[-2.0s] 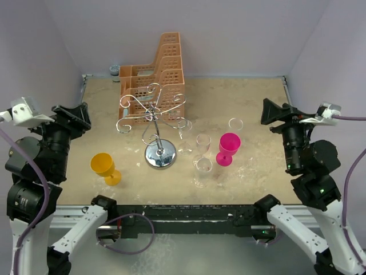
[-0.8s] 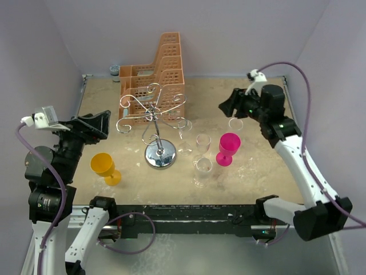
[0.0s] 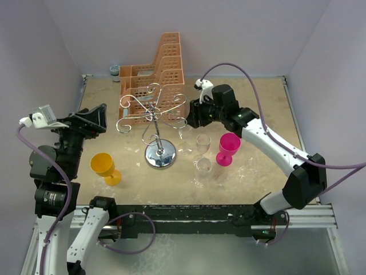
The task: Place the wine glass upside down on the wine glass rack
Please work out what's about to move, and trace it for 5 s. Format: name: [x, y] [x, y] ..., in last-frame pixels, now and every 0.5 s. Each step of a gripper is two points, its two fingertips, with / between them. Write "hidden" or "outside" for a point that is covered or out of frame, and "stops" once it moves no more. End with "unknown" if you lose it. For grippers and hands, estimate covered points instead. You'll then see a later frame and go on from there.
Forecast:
clear champagne flute: [185, 136] [185, 136] [191, 129] [211, 113] [233, 94] [215, 82] [202, 79] [195, 79] [188, 79] [182, 78] [179, 77]
robot's left gripper: [88, 107]/[103, 104] [86, 108]/[101, 103] [86, 109]/[101, 104] [93, 106]/[108, 103] [107, 86]/[118, 83] [152, 77]/[153, 71] [172, 77]/[170, 70] [173, 71]/[172, 67] [173, 70]/[172, 67] [167, 67]/[167, 66] [168, 67]/[168, 67]
robot's right gripper: [186, 121]/[193, 117] [188, 122]/[190, 121] [194, 117]/[194, 117] [218, 101]/[218, 101] [254, 98]/[254, 98] [240, 86]/[240, 86] [228, 83]/[228, 83] [219, 83]/[219, 83] [212, 82]/[212, 82] [208, 80]/[208, 80] [207, 81]/[209, 81]

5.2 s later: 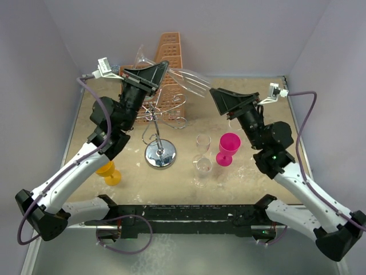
clear champagne flute: [178, 76] [144, 77] [101, 87] [97, 109] [106, 114] [108, 111] [110, 110] [110, 110] [110, 110] [111, 113] [112, 116]
robot's left gripper: [165, 62]/[166, 61] [140, 55]/[142, 55] [89, 77]/[91, 76] [96, 105]/[98, 104] [108, 107]/[110, 107] [109, 104]/[111, 104] [112, 102]/[114, 102] [105, 104]/[113, 105] [88, 118]/[98, 115] [87, 118]/[94, 107] [103, 115]/[108, 106]
robot's right gripper: [211, 89]/[217, 88] [218, 93]/[229, 90] [195, 89]/[206, 85] [172, 77]/[182, 73] [130, 84]/[139, 81] [114, 84]/[120, 85] [113, 91]/[114, 91] [114, 92]/[114, 92] [111, 96]/[111, 96] [111, 99]/[111, 99] [112, 103]/[112, 103]

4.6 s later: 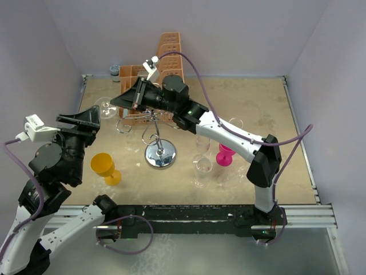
clear champagne flute: [112, 115] [112, 116] [113, 117] [120, 116] [135, 111] [138, 106] [135, 103] [131, 104] [127, 106] [125, 109] [125, 111]
robot's left gripper: [90, 117]/[97, 106] [103, 112]/[107, 106] [105, 109]/[105, 108] [114, 107]/[114, 107] [134, 101]/[135, 100] [136, 97]/[136, 97] [130, 88]/[130, 87] [126, 90]/[126, 89] [120, 92]/[121, 92] [116, 99]/[117, 98] [118, 105]/[119, 104]
robot's right gripper: [111, 102]/[112, 102] [112, 104]/[112, 104] [114, 104]/[115, 105] [129, 96]/[134, 98] [161, 92]/[166, 93] [181, 105]/[188, 102] [186, 111]/[194, 109] [182, 113]/[191, 111] [180, 114]/[189, 112] [181, 112]/[189, 111] [184, 111]/[193, 112]

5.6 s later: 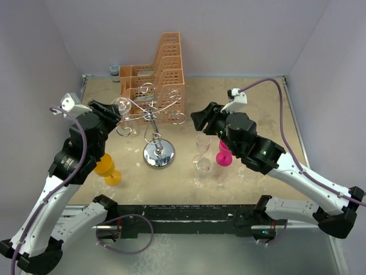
clear champagne flute: [202, 149] [202, 149] [202, 149] [201, 148] [205, 142] [218, 125] [239, 96] [234, 79] [231, 80] [225, 82] [220, 84]
robot's left gripper: [108, 112]/[115, 105] [78, 108]/[86, 101] [92, 103]/[102, 100] [99, 101]/[108, 99] [102, 101]/[112, 98] [121, 89]/[132, 87] [161, 70]/[167, 67] [191, 76]/[194, 69] [195, 70]/[197, 61] [198, 63]/[198, 58] [203, 59]/[203, 57]
robot's right gripper: [193, 113]/[204, 114] [207, 120]/[219, 121] [194, 137]/[202, 135] [195, 141]/[197, 141] [200, 138]/[201, 138] [222, 120]/[223, 120] [261, 97]/[262, 97] [250, 81]/[250, 81] [248, 86]/[248, 86] [236, 92]/[237, 92] [229, 97]/[229, 97]

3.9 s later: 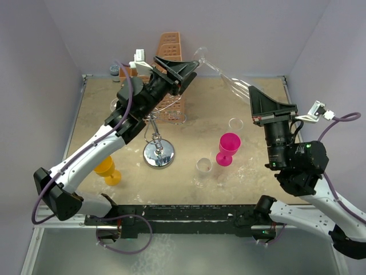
clear champagne flute: [232, 80] [226, 82] [221, 83] [214, 85] [199, 86] [194, 99] [191, 109] [189, 113] [187, 114] [191, 113] [194, 113]
robot's left gripper: [195, 72]/[197, 63] [197, 64]/[197, 58] [203, 60]/[203, 58] [202, 53]/[202, 53] [191, 52]/[192, 52] [198, 69]/[199, 69] [199, 87]/[199, 88] [199, 93]/[199, 93] [199, 94]/[199, 95] [176, 85]/[182, 95] [143, 88]/[154, 95]
robot's right gripper: [249, 86]/[250, 86] [238, 91]/[238, 92] [229, 97]/[230, 97] [221, 100]/[227, 102] [222, 113]/[236, 111] [210, 106]/[225, 98] [192, 107]/[203, 99] [185, 103]/[188, 101] [185, 103]/[185, 103] [199, 97]/[199, 97] [202, 97]/[202, 97]

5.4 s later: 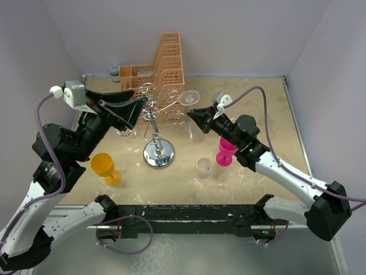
clear champagne flute: [194, 116] [188, 119] [183, 125] [180, 129] [184, 131] [184, 129] [183, 128] [181, 128] [181, 128] [177, 128] [182, 128]
robot's left gripper: [135, 90]/[146, 96] [136, 91]/[147, 97] [134, 90]/[145, 96] [130, 91]/[141, 96] [129, 91]/[140, 96] [128, 91]/[140, 96] [128, 91]/[140, 96] [127, 93]/[139, 98] [124, 96]/[136, 101] [124, 97]/[136, 102] [118, 101]/[130, 106]
robot's right gripper: [189, 111]/[190, 110] [183, 115]/[183, 115] [177, 122]/[177, 122] [174, 128]/[174, 127] [179, 128]/[179, 128] [180, 124]/[180, 124] [178, 129]/[182, 122] [188, 128]/[197, 115] [208, 120]/[220, 119] [215, 141]/[223, 142] [219, 140]/[219, 140]

